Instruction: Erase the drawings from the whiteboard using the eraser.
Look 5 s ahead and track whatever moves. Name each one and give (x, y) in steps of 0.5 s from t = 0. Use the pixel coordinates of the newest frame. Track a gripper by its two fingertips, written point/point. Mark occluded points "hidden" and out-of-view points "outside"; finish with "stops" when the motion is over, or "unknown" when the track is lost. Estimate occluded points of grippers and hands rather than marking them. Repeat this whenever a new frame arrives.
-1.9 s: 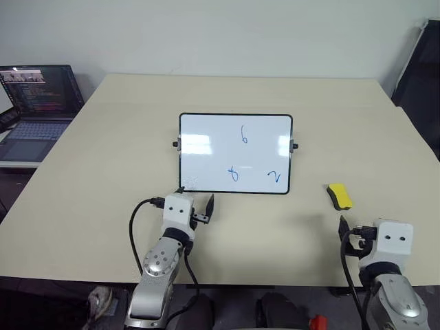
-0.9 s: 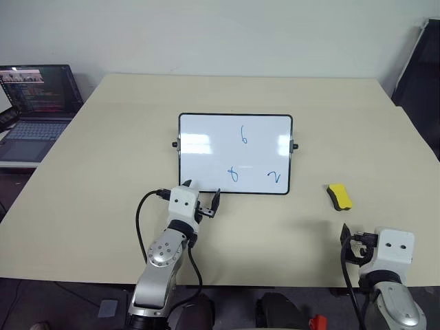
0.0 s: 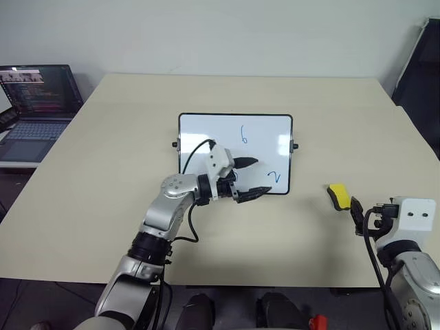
left gripper: (258, 160)/(272, 188) (280, 181)/(283, 213) (281, 180)/(285, 212) (283, 178)/(288, 209) (284, 176)/(289, 208) (284, 176)/(289, 208) (283, 176)/(288, 207) (282, 175)/(288, 207) (282, 175)/(288, 206) (283, 175)/(289, 207) (272, 176)/(281, 205)
right gripper: (352, 197)/(390, 198) (333, 195)/(368, 195) (330, 191)/(362, 189) (324, 192)/(354, 188) (323, 191)/(353, 186) (327, 190)/(355, 185) (335, 190)/(358, 184) (336, 190)/(358, 184) (329, 190)/(355, 184) (323, 189)/(351, 184) (319, 190)/(347, 185)

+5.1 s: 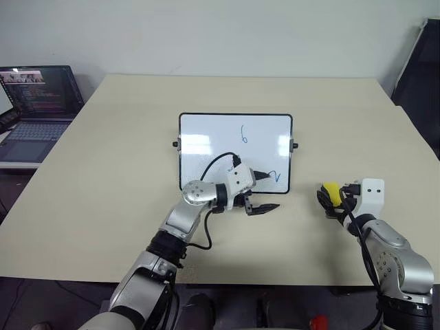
yellow and black eraser: (332, 195) (334, 195) (335, 195) (332, 193) (321, 188) (308, 182) (296, 172) (289, 167) (282, 166) (281, 175) (285, 182)
left gripper: (270, 176)/(280, 205) (272, 176)/(282, 205) (274, 176)/(284, 205) (269, 168)/(281, 198) (252, 162)/(268, 190) (232, 172)/(251, 197) (226, 173)/(246, 196) (228, 170)/(248, 194) (229, 169)/(249, 193) stops
right gripper: (318, 190)/(346, 186) (318, 190)/(344, 186) (323, 187)/(343, 186) (321, 185)/(340, 185) (310, 182)/(328, 181) (297, 179)/(314, 176) (285, 171)/(302, 167) (278, 166)/(295, 161) (272, 167)/(288, 160) (273, 179)/(287, 171) (278, 186)/(291, 177)

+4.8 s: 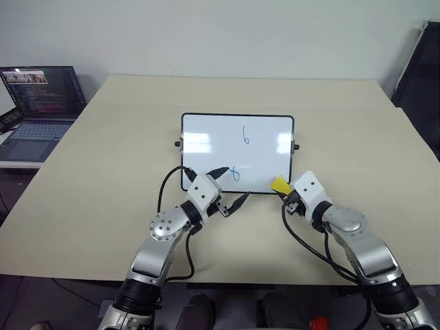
yellow and black eraser: (283, 188) (288, 173) (288, 182) (288, 182) (289, 173) (270, 142) (252, 127) (253, 143) (257, 143) (257, 138) (260, 156)
left gripper: (230, 168)/(250, 192) (232, 168)/(252, 192) (230, 170)/(251, 193) (230, 169)/(250, 192) (226, 165)/(248, 188) (225, 161)/(247, 184) (223, 165)/(245, 187) (223, 165)/(245, 187) (223, 165)/(245, 186) (221, 167)/(243, 189) (213, 172)/(235, 194)
right gripper: (276, 192)/(289, 183) (281, 177)/(294, 168) (281, 186)/(294, 177) (281, 186)/(294, 177) (282, 177)/(295, 168) (261, 144)/(275, 136) (245, 131)/(258, 122) (246, 146)/(259, 137) (250, 147)/(263, 137) (251, 142)/(264, 133) (253, 160)/(266, 151)

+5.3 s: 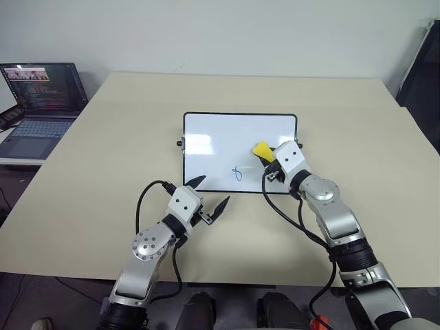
yellow and black eraser: (265, 153) (258, 145) (238, 167) (242, 175) (248, 176) (255, 177) (296, 176) (343, 179) (348, 198) stops
left gripper: (206, 176)/(230, 196) (208, 174)/(232, 194) (209, 175)/(232, 196) (208, 178)/(231, 198) (207, 178)/(231, 198) (208, 177)/(231, 197) (231, 176)/(249, 201) (265, 177)/(275, 208) (280, 190)/(284, 222) (277, 186)/(282, 219) (261, 169)/(273, 198)
right gripper: (258, 157)/(271, 148) (250, 148)/(263, 138) (233, 172)/(242, 160) (238, 181)/(246, 168) (244, 181)/(252, 169) (250, 182)/(259, 170) (289, 181)/(301, 171) (334, 181)/(350, 176) (338, 193)/(356, 192) (338, 191)/(360, 189) (344, 190)/(370, 190)

